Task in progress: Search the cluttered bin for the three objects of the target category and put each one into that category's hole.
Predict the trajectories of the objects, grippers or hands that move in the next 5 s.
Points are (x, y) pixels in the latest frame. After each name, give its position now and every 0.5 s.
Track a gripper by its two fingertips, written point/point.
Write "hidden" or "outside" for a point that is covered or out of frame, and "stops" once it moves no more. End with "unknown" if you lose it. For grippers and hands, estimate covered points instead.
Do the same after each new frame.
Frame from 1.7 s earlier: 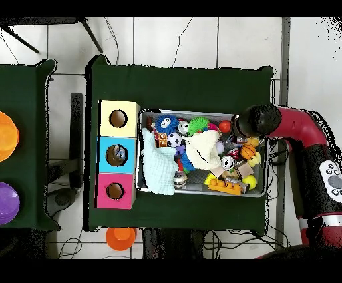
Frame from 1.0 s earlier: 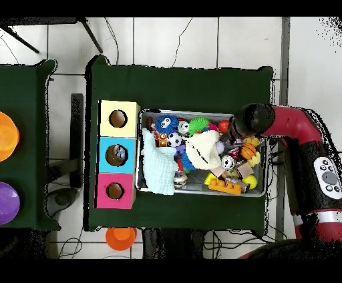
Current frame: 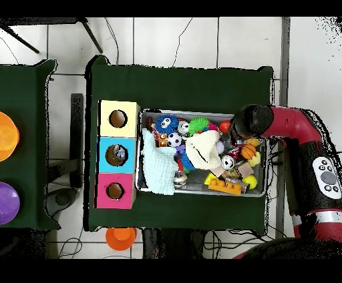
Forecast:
gripper: (232, 138)/(232, 138) (234, 139)/(234, 139) (253, 146)/(253, 146) (264, 148)/(264, 148) (255, 148)/(255, 148) (243, 147)/(243, 147) (235, 148)/(234, 146) (234, 150)/(233, 141) (234, 150)/(234, 141) (240, 148)/(240, 138) (248, 145)/(248, 135)

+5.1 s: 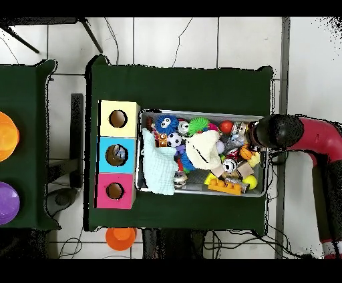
gripper: (248, 145)/(248, 135) (246, 144)/(245, 134) (235, 138)/(235, 128) (234, 136)/(234, 126) (234, 136)/(234, 126) (233, 137)/(232, 127) (234, 139)/(233, 129) (234, 137)/(233, 127) (234, 138)/(233, 128) (234, 141)/(233, 131) (235, 146)/(234, 136)

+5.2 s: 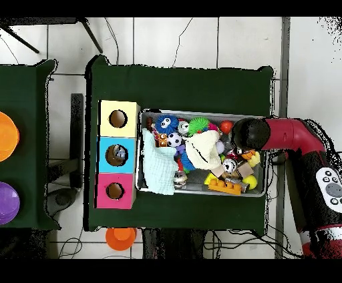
gripper: (237, 148)/(235, 138) (237, 148)/(235, 138) (235, 147)/(234, 137) (237, 143)/(236, 133) (235, 141)/(234, 131) (232, 142)/(231, 132) (229, 143)/(228, 133) (229, 144)/(227, 134) (229, 144)/(227, 134) (229, 145)/(227, 136) (229, 148)/(227, 139)

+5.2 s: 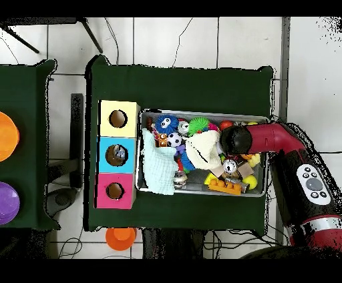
gripper: (229, 148)/(226, 139) (230, 148)/(227, 139) (230, 144)/(229, 141) (230, 143)/(229, 142) (236, 144)/(236, 144) (240, 144)/(240, 144) (239, 146)/(238, 140) (239, 147)/(238, 137) (238, 145)/(236, 136) (238, 146)/(236, 137) (238, 148)/(236, 138)

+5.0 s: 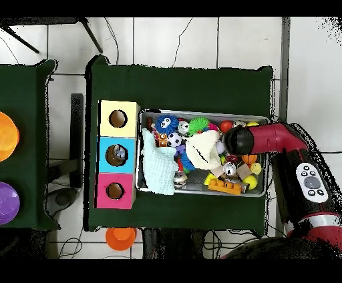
small gray-blue plush toy: hidden hidden hidden (252, 145) (255, 148) (234, 148) (214, 148) (192, 145) (171, 136) (155, 138) (138, 146)
gripper: (238, 148)/(236, 139) (238, 145)/(237, 142) (239, 146)/(239, 143) (254, 147)/(254, 144) (256, 147)/(257, 144) (237, 147)/(237, 144) (216, 148)/(217, 145) (192, 147)/(192, 143) (170, 134)/(169, 130) (159, 138)/(158, 134) (140, 147)/(140, 143)

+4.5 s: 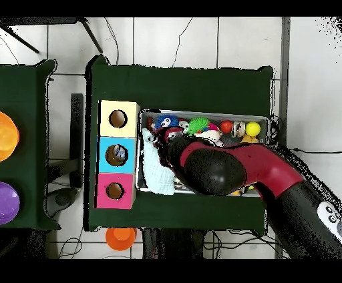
small gray-blue plush toy: (153, 138) (136, 147) (126, 152) (121, 152) (121, 153) (121, 155) (117, 153) (114, 152) (116, 153) stops
gripper: (157, 139)/(157, 135) (139, 147)/(138, 144) (127, 152)/(126, 149) (125, 150)/(124, 147) (126, 152)/(126, 148) (126, 155)/(126, 152) (118, 152)/(118, 149) (111, 152)/(110, 149) (109, 159)/(108, 156) (108, 164)/(108, 161) (108, 167)/(107, 164)

